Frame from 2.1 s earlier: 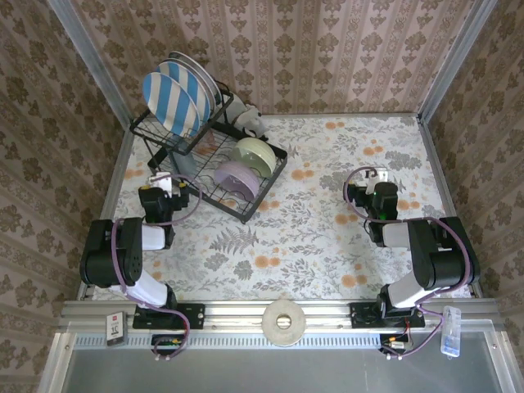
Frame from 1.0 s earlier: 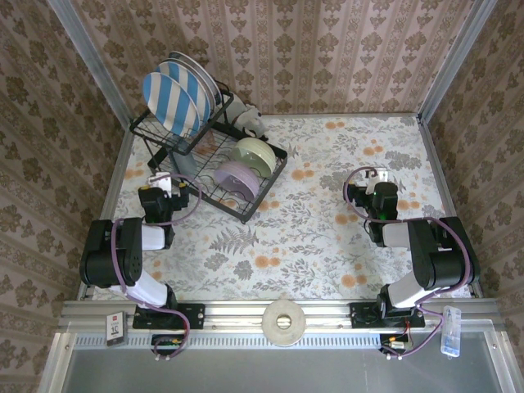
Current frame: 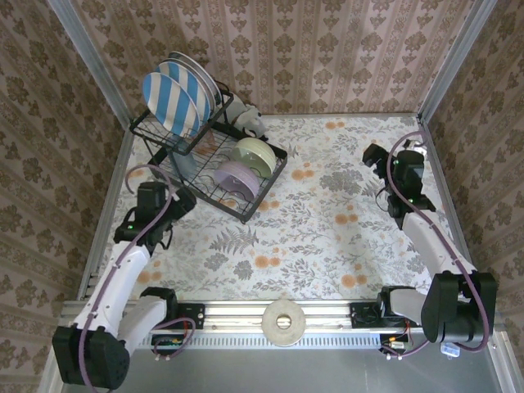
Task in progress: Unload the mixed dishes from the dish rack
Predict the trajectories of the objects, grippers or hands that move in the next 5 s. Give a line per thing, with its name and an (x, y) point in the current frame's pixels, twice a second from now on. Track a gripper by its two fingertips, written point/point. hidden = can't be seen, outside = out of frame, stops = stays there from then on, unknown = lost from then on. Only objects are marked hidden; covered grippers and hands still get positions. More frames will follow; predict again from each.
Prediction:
black wire dish rack: (209, 154) (209, 154) (209, 154) (209, 154) (207, 154) (209, 161) (221, 169) (237, 174) (270, 175) (290, 177) (295, 177)
blue and white striped plate: (171, 105) (171, 105) (171, 105) (171, 105) (170, 105) (171, 110) (185, 114) (205, 116) (245, 116) (272, 115) (278, 115)
blue and white striped plate: (183, 95) (183, 95) (183, 95) (183, 95) (182, 95) (185, 100) (200, 105) (221, 109) (263, 112) (290, 114) (296, 115)
white patterned plate: (191, 90) (191, 90) (191, 90) (191, 90) (190, 90) (193, 95) (208, 101) (231, 105) (274, 109) (302, 112) (309, 113)
white plate: (196, 82) (196, 82) (196, 82) (196, 82) (196, 82) (200, 87) (217, 93) (242, 97) (288, 104) (318, 109) (325, 111)
lilac bowl: (237, 180) (237, 180) (237, 180) (237, 180) (236, 182) (235, 190) (242, 201) (252, 211) (269, 218) (279, 219) (282, 219)
pale green bowl: (254, 157) (254, 157) (254, 157) (254, 157) (253, 159) (254, 168) (263, 180) (277, 192) (300, 206) (314, 215) (318, 216)
robot's left gripper: (164, 213)/(187, 194) (202, 213)/(220, 197) (213, 206)/(226, 193) (217, 210)/(225, 202) (220, 205)/(221, 205) (216, 211)/(216, 211) (220, 225)/(220, 225) (227, 229)/(228, 228) (241, 227)/(242, 227) (253, 224)/(254, 224) (244, 225)/(260, 229)
robot's right gripper: (374, 148)/(398, 163) (357, 161)/(382, 172) (348, 174)/(376, 180) (343, 178)/(371, 182) (342, 178)/(370, 182) (341, 180)/(370, 183) (341, 180)/(370, 183) (343, 176)/(373, 179) (346, 166)/(376, 168) (350, 160)/(381, 164) (354, 161)/(386, 165)

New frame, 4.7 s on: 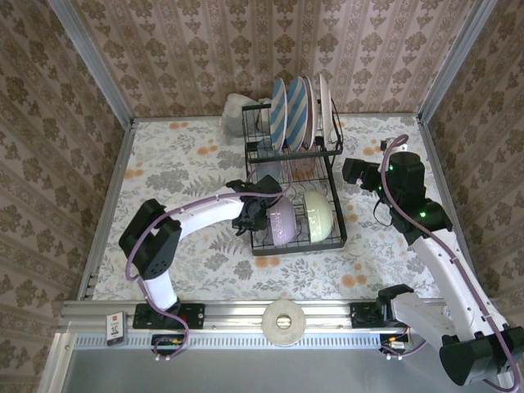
blue and white striped plate: (278, 115) (278, 115) (278, 115) (278, 115) (278, 115) (277, 112) (275, 104) (273, 97) (279, 112) (286, 133) (294, 155)
robot's left gripper: (252, 224)/(255, 224) (229, 214)/(253, 219) (222, 158)/(256, 165) (269, 118)/(293, 124) (281, 113)/(293, 116) (281, 112)/(282, 112) (280, 111)/(282, 111) (273, 99)/(274, 99) (267, 129)/(269, 130) (278, 168)/(278, 170) (286, 176)/(286, 178)
robot's right gripper: (350, 161)/(382, 165) (356, 161)/(388, 166) (350, 164)/(381, 166) (350, 167)/(379, 167) (351, 172)/(381, 172) (353, 171)/(383, 172) (353, 169)/(383, 171) (354, 165)/(385, 167) (349, 153)/(376, 156) (343, 137)/(359, 147) (318, 146)/(332, 158)

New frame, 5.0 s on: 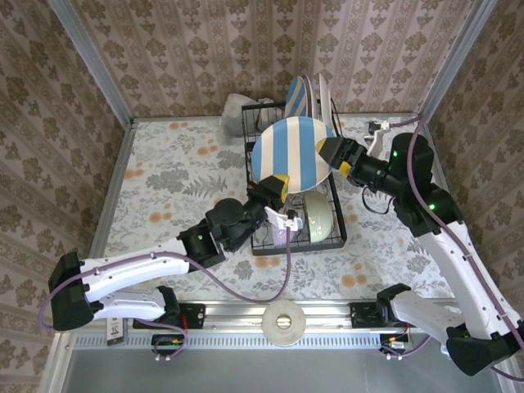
blue and white striped plate: (294, 155) (294, 153) (294, 151) (294, 151) (316, 131) (374, 101) (405, 107) (394, 134) (379, 145) (372, 146) (369, 148)
robot's left gripper: (286, 177)/(286, 178) (285, 174)/(285, 175) (285, 174)/(285, 175) (284, 173)/(285, 176) (268, 157)/(286, 185) (242, 131)/(274, 166) (244, 130)/(269, 155) (254, 139)/(277, 157) (255, 146)/(278, 163) (255, 152)/(278, 168) (256, 154)/(279, 170)
robot's right gripper: (318, 146)/(332, 158) (312, 150)/(322, 158) (315, 155)/(320, 159) (318, 159)/(319, 159) (333, 149)/(334, 149) (395, 112)/(395, 113) (419, 127)/(419, 128) (404, 152)/(405, 153) (388, 154)/(388, 155) (383, 156)/(384, 157) (380, 153)/(382, 163)

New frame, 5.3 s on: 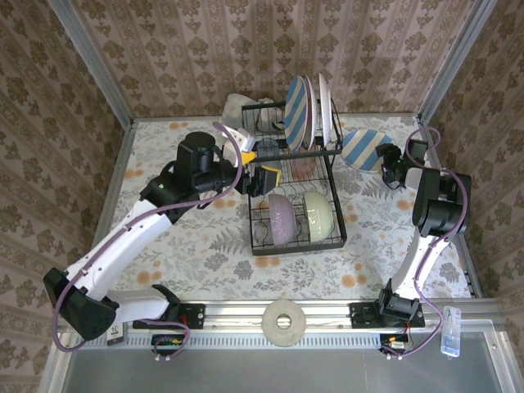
blue and white striped plate: (296, 115) (296, 115) (296, 115) (296, 115) (296, 115) (295, 113) (293, 111) (290, 110) (288, 108) (286, 101) (280, 92)
robot's left gripper: (256, 154)/(279, 170) (257, 155)/(280, 170) (264, 157)/(285, 170) (284, 139)/(304, 153) (292, 134)/(307, 142) (295, 128)/(305, 133) (295, 125)/(301, 127) (294, 126)/(296, 126) (294, 125)/(295, 126) (291, 121)/(292, 121) (282, 113)/(283, 113)
robot's right gripper: (378, 150)/(382, 167) (377, 153)/(384, 178) (380, 147)/(390, 172) (376, 166)/(392, 185) (373, 169)/(389, 184) (371, 170)/(387, 185) (372, 170)/(388, 182) (370, 170)/(386, 180) stops

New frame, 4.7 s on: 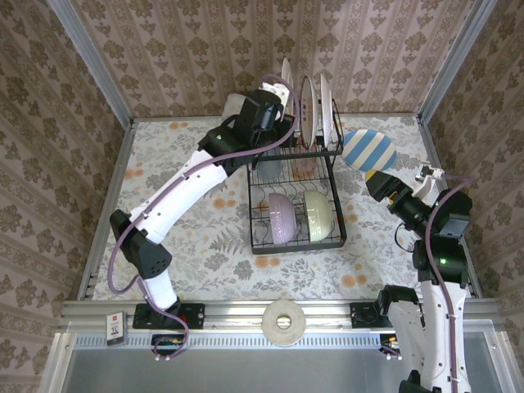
blue and white striped plate: (286, 97) (276, 89) (283, 127) (286, 175) (287, 197) (286, 196) (286, 193) (286, 192) (296, 178) (308, 161) (328, 146)
robot's left gripper: (288, 117)/(289, 117) (274, 115)/(275, 115) (264, 153)/(265, 154) (261, 199)/(261, 200) (262, 211)/(262, 212) (263, 209)/(263, 210) (263, 206)/(263, 207) (263, 206)/(263, 207) (263, 206)/(263, 206) (254, 189)/(262, 211) (226, 172)/(253, 198)
robot's right gripper: (368, 173)/(384, 181) (368, 173)/(383, 182) (372, 168)/(383, 179) (347, 166)/(356, 176) (325, 173)/(335, 185) (313, 183)/(323, 194) (313, 188)/(320, 195) (313, 193)/(316, 196) (314, 193)/(314, 194) (323, 185)/(323, 186) (379, 142)/(379, 142)

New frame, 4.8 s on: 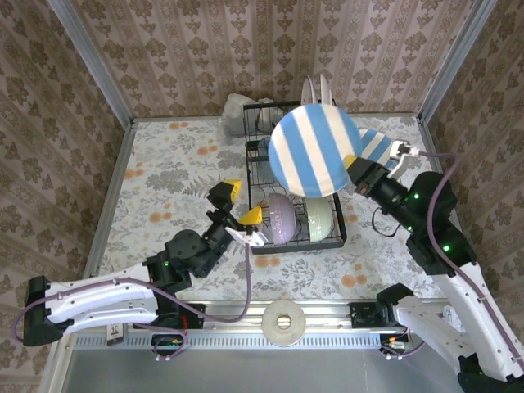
blue and white striped plate: (315, 151) (348, 138) (380, 126) (377, 133) (373, 140) (368, 147) stops
robot's left gripper: (237, 181)/(257, 205) (212, 162)/(245, 188) (223, 167)/(252, 196) (237, 170)/(262, 201) (241, 172)/(264, 203) stops
robot's right gripper: (348, 158)/(348, 158) (413, 131)/(413, 132) (414, 137)/(415, 138) (395, 143)/(395, 144) (387, 153)/(387, 153) (383, 159)/(383, 160) (382, 158)/(382, 158) (381, 157)/(381, 161) (378, 153)/(379, 168) (377, 150)/(381, 171) (374, 150)/(382, 174)

